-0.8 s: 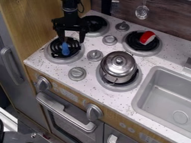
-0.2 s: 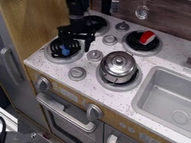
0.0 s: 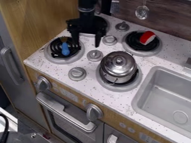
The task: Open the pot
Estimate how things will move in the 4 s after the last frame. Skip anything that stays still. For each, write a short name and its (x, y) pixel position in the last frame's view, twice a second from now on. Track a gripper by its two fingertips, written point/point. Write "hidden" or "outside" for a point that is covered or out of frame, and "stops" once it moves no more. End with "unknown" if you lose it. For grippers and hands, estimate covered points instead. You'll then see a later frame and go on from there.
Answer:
steel pot lid: (119, 64) (119, 64) (119, 64) (119, 64) (120, 63) (117, 42) (106, 35) (94, 35) (87, 36)
black robot gripper: (76, 45)/(97, 47) (98, 48)/(120, 51) (108, 59)/(129, 64) (112, 63)/(129, 67) (116, 63)/(126, 64) (113, 42)/(119, 43) (103, 36)/(108, 36) (91, 36)/(97, 36) (84, 36)/(90, 36)

